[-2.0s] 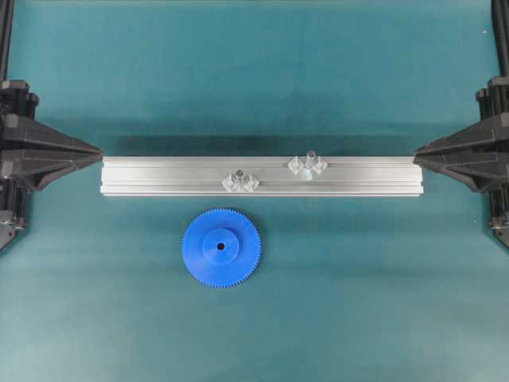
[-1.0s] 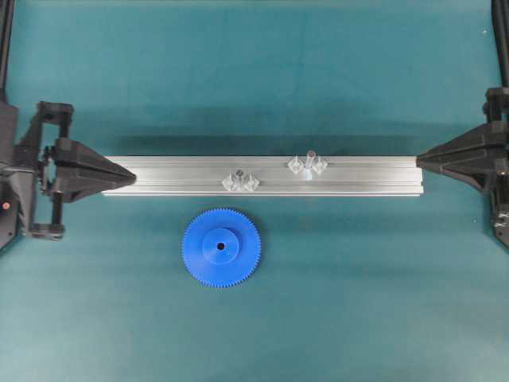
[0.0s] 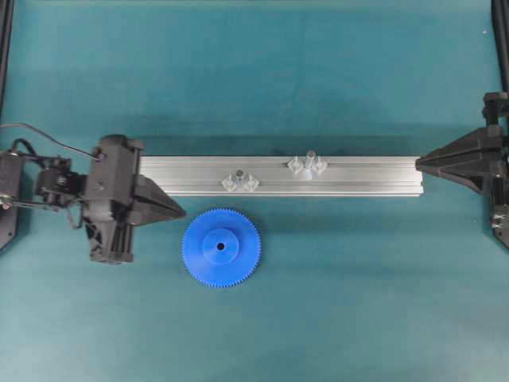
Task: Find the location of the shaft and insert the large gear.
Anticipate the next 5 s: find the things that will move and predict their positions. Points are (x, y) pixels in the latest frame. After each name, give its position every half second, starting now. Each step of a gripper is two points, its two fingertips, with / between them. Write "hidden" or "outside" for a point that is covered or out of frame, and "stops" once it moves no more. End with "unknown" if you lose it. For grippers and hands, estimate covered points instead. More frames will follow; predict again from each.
left gripper: (186, 212)/(186, 215) (206, 220)/(206, 224) (216, 227)/(216, 232) (222, 231)/(220, 238) (224, 231)/(221, 246) (223, 228)/(220, 254) (223, 226)/(219, 259) (223, 225)/(219, 261) (223, 225)/(219, 263) stops

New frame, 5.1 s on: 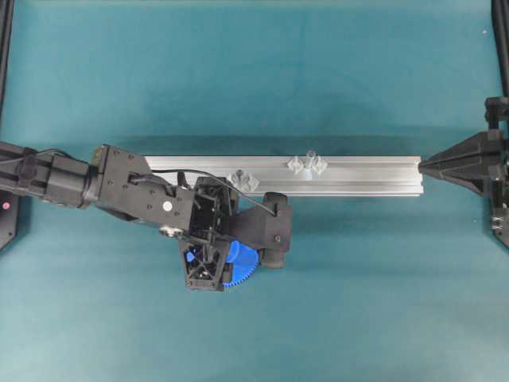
large blue gear: (221, 247) (221, 247) (221, 247) (221, 247) (221, 247) (221, 247) (222, 248) (222, 248) (214, 249) (239, 237) (258, 224)
left gripper: (224, 226)/(220, 265) (224, 226)/(220, 265) (223, 227)/(219, 266) (223, 228)/(219, 266) (223, 229)/(218, 266) (223, 230)/(218, 266) (223, 231)/(219, 266) (223, 231)/(219, 266) (216, 232)/(212, 267) (240, 220)/(235, 255) (259, 207)/(254, 242)

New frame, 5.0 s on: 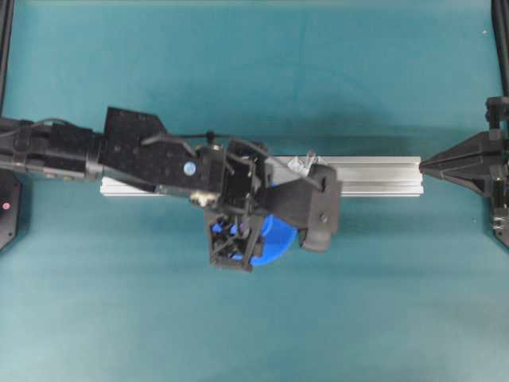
large blue gear: (258, 224) (267, 208) (275, 178) (288, 167) (301, 155) (313, 143) (314, 144) (315, 145) (315, 146) (314, 148) (313, 150)
left gripper: (259, 207)/(254, 242) (267, 189)/(263, 226) (278, 159)/(272, 196) (291, 147)/(285, 184) (304, 135)/(299, 172) (317, 123)/(312, 161) (317, 123)/(313, 162) (318, 124)/(313, 162) (319, 125)/(314, 164) (317, 128)/(313, 166) (315, 130)/(311, 168)

